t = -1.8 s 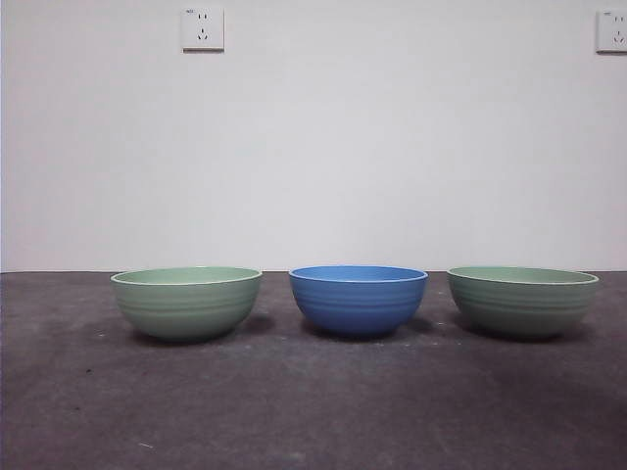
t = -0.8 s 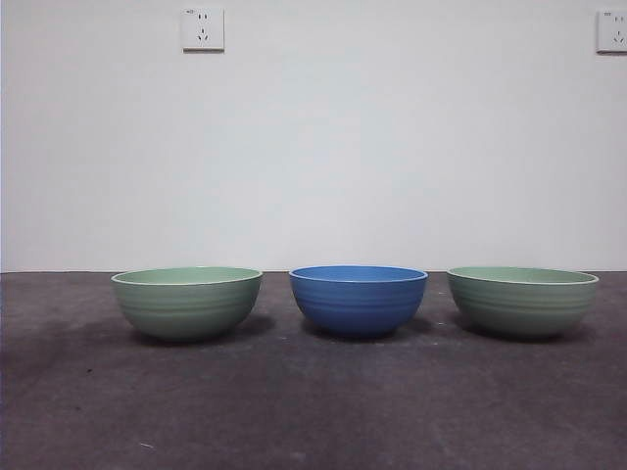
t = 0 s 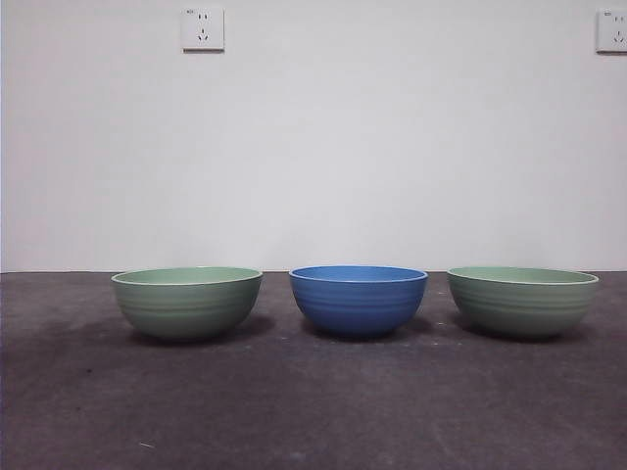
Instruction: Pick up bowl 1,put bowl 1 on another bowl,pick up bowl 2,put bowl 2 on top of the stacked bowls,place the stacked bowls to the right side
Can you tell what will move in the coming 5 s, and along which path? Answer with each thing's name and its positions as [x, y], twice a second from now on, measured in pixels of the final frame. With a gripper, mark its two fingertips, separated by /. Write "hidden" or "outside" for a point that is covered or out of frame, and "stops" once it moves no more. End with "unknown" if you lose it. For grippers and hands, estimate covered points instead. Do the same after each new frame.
green bowl: [523, 302] [523, 302] [523, 302] [524, 302] [526, 292] [447, 215] [365, 221] [357, 272] [360, 279] stops
left gripper: outside outside outside outside outside outside outside outside [0, 44]/[53, 27] [49, 180]/[117, 162] [93, 295]/[151, 278]
right gripper: outside outside [535, 201]/[625, 218] [560, 293]/[617, 297] [583, 282]/[594, 282] [501, 209]/[511, 211] [417, 214]/[426, 216] [401, 255]/[419, 255] [409, 170]/[440, 174] outside outside

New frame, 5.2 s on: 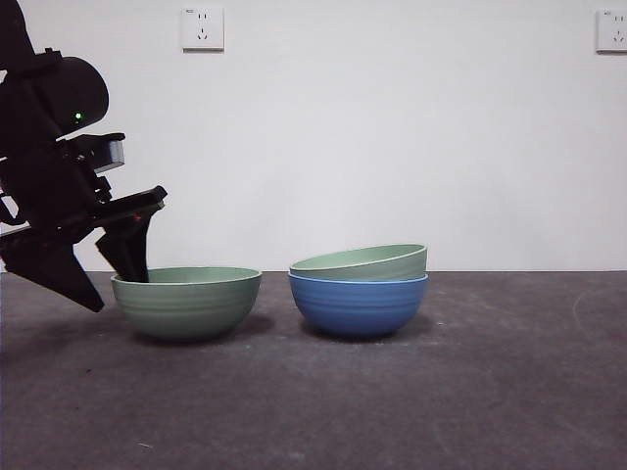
green bowl: [360, 279] [360, 279] [360, 279] [359, 279] [358, 282] [358, 283] [358, 283] [357, 283] [351, 280] [403, 250] [491, 223]
green bowl: [187, 303] [196, 259] [336, 121] [371, 216] [358, 251] [354, 262] [354, 262] [353, 262] [347, 262] [399, 237] [486, 212]
blue bowl: [359, 301] [359, 301] [359, 301] [359, 301] [359, 301] [359, 301] [359, 301] [358, 301] [353, 299] [405, 270] [494, 242]
left gripper: [100, 310]/[146, 295] [135, 268]/[146, 264] [276, 137]/[287, 131] [312, 225]/[323, 220] [302, 248]/[333, 234] [275, 179]/[318, 164] outside outside outside outside outside
right gripper: outside outside outside outside outside outside [393, 183]/[480, 208] [382, 278]/[462, 302] [386, 277]/[430, 296] [445, 246]/[469, 261] [536, 216]/[562, 230]

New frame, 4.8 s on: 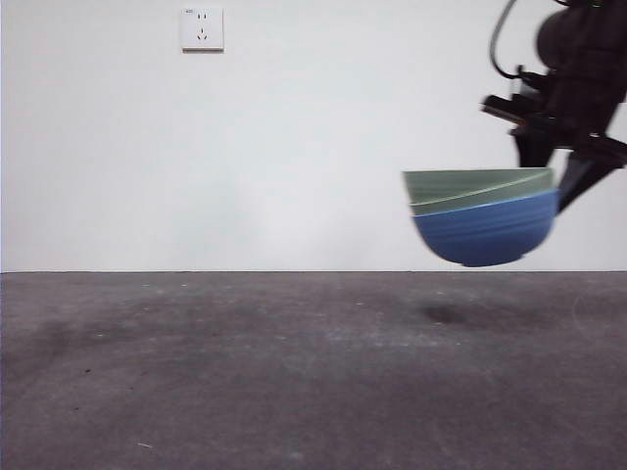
green bowl: [484, 209] [503, 247] [523, 283] [534, 291] stops
green bowl: [479, 199] [499, 234] [519, 267] [530, 267] stops
blue bowl: [487, 228] [506, 267] [525, 305] [534, 308] stops
right gripper: [528, 202]/[554, 215] [550, 240]/[576, 254] [569, 277]/[598, 292] [549, 267]/[610, 298] [553, 166]/[625, 193] outside outside outside outside outside outside

